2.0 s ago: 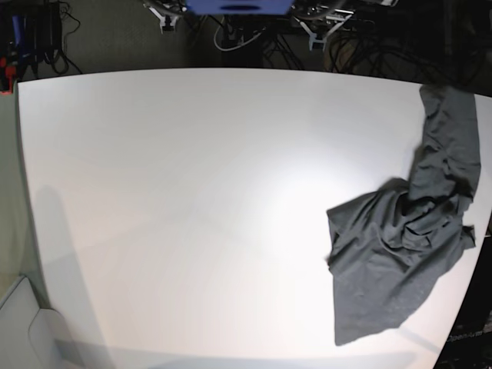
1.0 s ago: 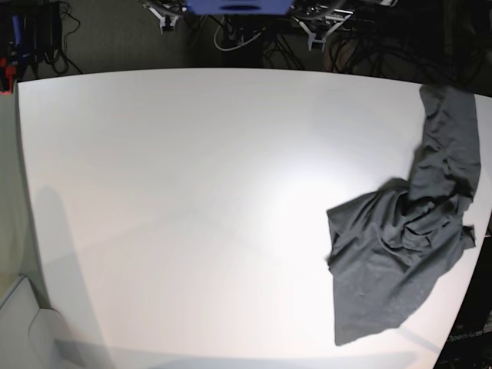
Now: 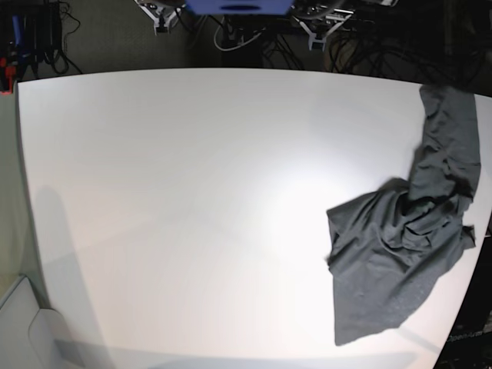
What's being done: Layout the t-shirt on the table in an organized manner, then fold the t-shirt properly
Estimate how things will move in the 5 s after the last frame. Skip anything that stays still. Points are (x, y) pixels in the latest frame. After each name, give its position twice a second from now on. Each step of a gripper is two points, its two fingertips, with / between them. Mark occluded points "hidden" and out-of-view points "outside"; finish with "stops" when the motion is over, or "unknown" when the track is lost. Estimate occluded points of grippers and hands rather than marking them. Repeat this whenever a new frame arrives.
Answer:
robot's left gripper: (309, 17)/(309, 17) (310, 13)/(310, 13) (324, 10)/(323, 10) (359, 27)/(359, 27) (407, 63)/(407, 63) (458, 98)/(449, 100) (486, 153)/(464, 160) (481, 181)/(460, 188) (473, 198)/(446, 204) (469, 218)/(443, 226) (449, 213)/(424, 221)
robot's right gripper: (174, 2)/(173, 2) outside outside (135, 21)/(133, 21) (147, 69)/(146, 70) (165, 86)/(154, 89) (174, 105)/(155, 111) (186, 108)/(168, 116) (187, 113)/(168, 122) stops

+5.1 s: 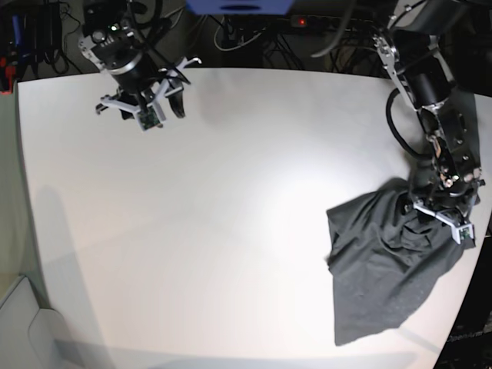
grey t-shirt: (407, 234) (404, 241) (386, 255) (348, 256) (307, 246) (298, 244) (298, 244) (298, 244) (298, 244) (311, 240) (330, 228)
robot's left gripper: (449, 213)/(424, 221) (432, 219)/(429, 220) (364, 283)/(360, 283) (253, 314)/(249, 313) (215, 276)/(177, 246) (379, 247)/(327, 238) (440, 195)/(399, 203) (448, 213)/(408, 221) (443, 218)/(405, 228) (427, 215)/(425, 216) (461, 185)/(459, 186)
robot's right gripper: (184, 115)/(166, 124) (183, 113)/(165, 121) (182, 117)/(164, 126) (158, 116)/(140, 123) (158, 114)/(140, 121) (160, 114)/(142, 121) (160, 114)/(142, 121) (160, 113)/(143, 120) (159, 115)/(141, 122) (159, 117)/(141, 124) (186, 105)/(169, 115)

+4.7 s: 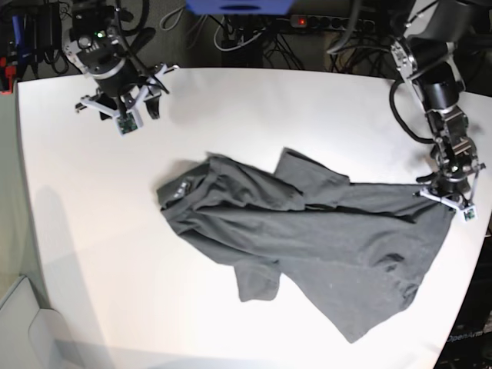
grey t-shirt: (323, 235) (335, 223) (338, 219) (340, 216) (340, 216) (337, 209) (308, 189) (304, 181) (306, 177) stops
robot's left gripper: (444, 199)/(442, 199) (460, 172)/(458, 172) (460, 154)/(458, 154) (457, 153)/(455, 153) (457, 152)/(455, 153) (472, 171)/(470, 171) (477, 166)/(475, 166) (474, 147)/(472, 147) (464, 139)/(436, 132) (470, 146)/(428, 140) (465, 129)/(423, 123)
robot's right gripper: (159, 117)/(141, 124) (200, 110)/(182, 120) (203, 146)/(175, 161) (241, 146)/(216, 163) (247, 158)/(224, 174) (203, 167)/(201, 168) (133, 182)/(131, 184) (115, 159)/(111, 162) (108, 157)/(90, 174) (176, 241)/(152, 263) (233, 228)/(211, 245)

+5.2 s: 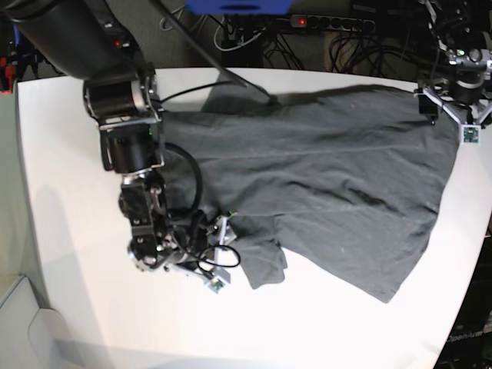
grey t-shirt: (306, 177) (274, 188) (249, 198) (232, 206) (229, 208) (230, 208) (216, 209) (209, 209) stops
robot's left gripper: (475, 127)/(434, 124) (475, 132)/(433, 130) (477, 142)/(435, 141) (475, 165)/(432, 165) (421, 174)/(381, 178) (386, 177)/(374, 178) (327, 224)/(325, 222) (286, 183)/(285, 180) (276, 216)/(267, 197) (279, 214)/(252, 170) (299, 200)/(249, 172)
robot's right gripper: (237, 234)/(216, 250) (194, 246)/(194, 246) (121, 269)/(120, 270) (131, 260)/(114, 269) (150, 245)/(129, 260) (149, 231)/(127, 246) (142, 225)/(120, 239) (129, 217)/(106, 232) (130, 211)/(108, 226) stops

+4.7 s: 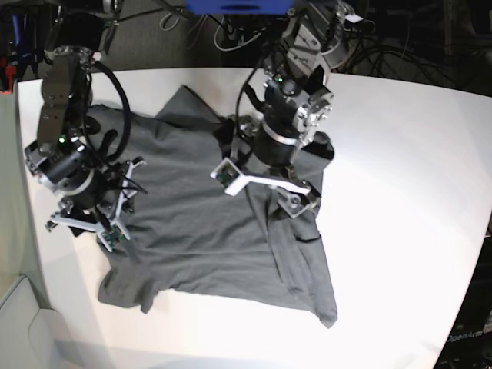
grey t-shirt: (209, 209) (209, 209) (209, 209) (209, 209) (209, 209) (212, 208) (234, 201) (261, 191) (267, 189) stops
robot's left gripper: (270, 214)/(233, 172) (291, 179)/(243, 157) (270, 160)/(225, 143) (265, 164)/(228, 150) (248, 162)/(246, 161) (309, 177)/(307, 176) (439, 167)/(437, 167) (439, 127)/(437, 127) (460, 126)/(421, 119) (457, 115)/(414, 110) (425, 118)/(413, 117)
robot's right gripper: (130, 212)/(108, 227) (133, 213)/(111, 227) (136, 212)/(114, 226) (136, 212)/(114, 226) (137, 211)/(115, 226) (138, 212)/(115, 227) (172, 207)/(151, 224) (178, 206)/(156, 223) (178, 202)/(157, 220) (178, 198)/(157, 215) (178, 198)/(157, 216)

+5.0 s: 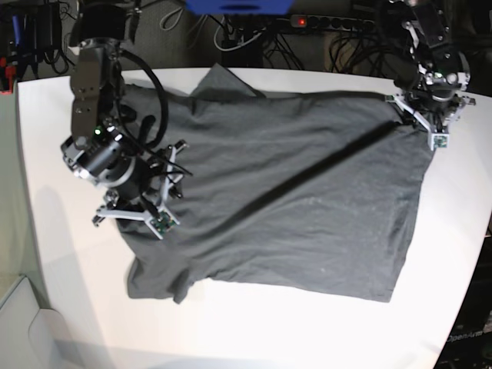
grey t-shirt: (267, 189) (266, 190) (266, 190) (267, 189) (267, 189) (267, 190) (259, 192) (248, 196) (243, 200) (240, 203) (240, 202)
robot's left gripper: (428, 119)/(411, 118) (428, 142)/(426, 142) (406, 130)/(405, 129) (441, 115)/(413, 88) (473, 116)/(440, 89) (475, 116)/(441, 90) (473, 117)/(440, 91) (428, 141)/(393, 115) (389, 168)/(356, 143) (399, 172)/(367, 147) (399, 172)/(368, 147)
robot's right gripper: (178, 198)/(157, 216) (178, 198)/(157, 216) (179, 198)/(157, 216) (178, 200)/(157, 218) (178, 205)/(170, 211) (201, 148)/(200, 149) (163, 179)/(162, 179) (145, 193)/(144, 194) (117, 169)/(116, 170) (163, 126)/(162, 127) (169, 107)/(168, 107)

